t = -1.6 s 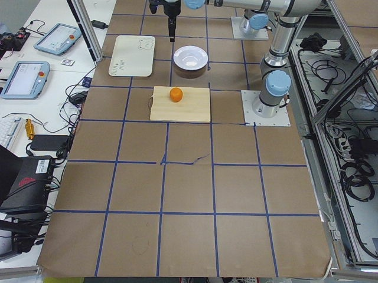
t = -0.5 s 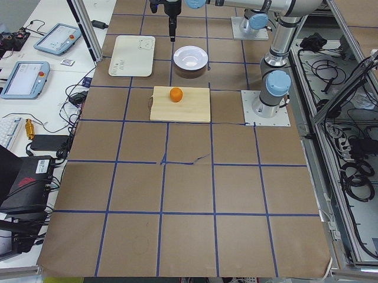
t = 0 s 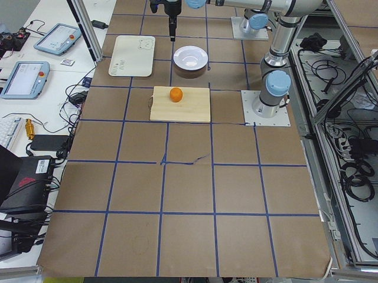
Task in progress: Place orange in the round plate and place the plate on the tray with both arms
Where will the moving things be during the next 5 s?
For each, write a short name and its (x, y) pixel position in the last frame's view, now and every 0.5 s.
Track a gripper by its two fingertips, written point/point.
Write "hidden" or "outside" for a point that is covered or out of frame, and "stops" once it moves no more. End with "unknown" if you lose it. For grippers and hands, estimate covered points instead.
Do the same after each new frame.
orange: (176, 94) (176, 94) (176, 94) (176, 94) (176, 94) (176, 94) (182, 78) (189, 60) (192, 59) (194, 58) (196, 57)
robot's left gripper: (174, 42)/(174, 31) (174, 42)/(174, 31) (174, 55)/(173, 43) (170, 82)/(170, 71) (176, 97)/(177, 86) (177, 99)/(179, 91) (180, 86)/(181, 78) (194, 62)/(193, 55) (199, 61)/(198, 53) (193, 59)/(192, 50) (181, 49)/(181, 39)

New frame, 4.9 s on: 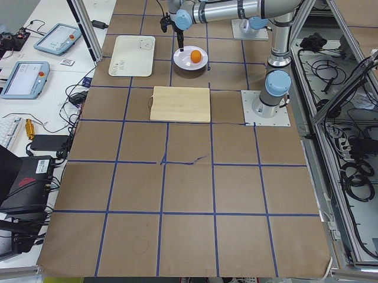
orange: (196, 57) (196, 57) (196, 57) (196, 57) (196, 57) (196, 57) (194, 57) (191, 58) (187, 59) (178, 55) (164, 48)
white round plate: (190, 58) (190, 58) (190, 58) (190, 58) (190, 58) (190, 58) (190, 58) (187, 58) (185, 58) (180, 54) (170, 48)
robot's left gripper: (183, 52)/(182, 42) (183, 35)/(183, 25) (180, 38)/(179, 26) (176, 45)/(176, 33) (176, 45)/(176, 33) (176, 44)/(176, 32) (177, 43)/(177, 31) (178, 43)/(178, 31) (179, 42)/(179, 30) stops
robot's right gripper: outside outside (174, 15)/(175, 9) (180, 34)/(181, 31) (184, 45)/(185, 44) (185, 51)/(185, 51) (187, 54)/(187, 53) (187, 56)/(187, 56) (185, 57)/(185, 56) (180, 53)/(180, 53) (170, 46)/(169, 46)

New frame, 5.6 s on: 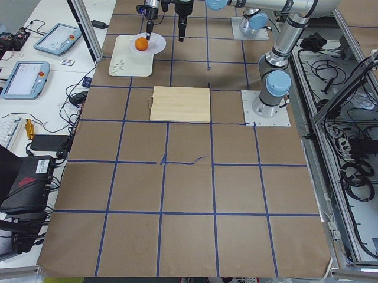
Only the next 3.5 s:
orange: (141, 44) (137, 48) (134, 51) (130, 55) stops
white round plate: (148, 44) (143, 47) (139, 50) (134, 54) stops
robot's right gripper: (149, 42)/(149, 42) (137, 46)/(137, 46) (136, 50)/(136, 50) (133, 45)/(136, 45) (138, 28)/(142, 25) (158, 11)/(161, 4) outside outside

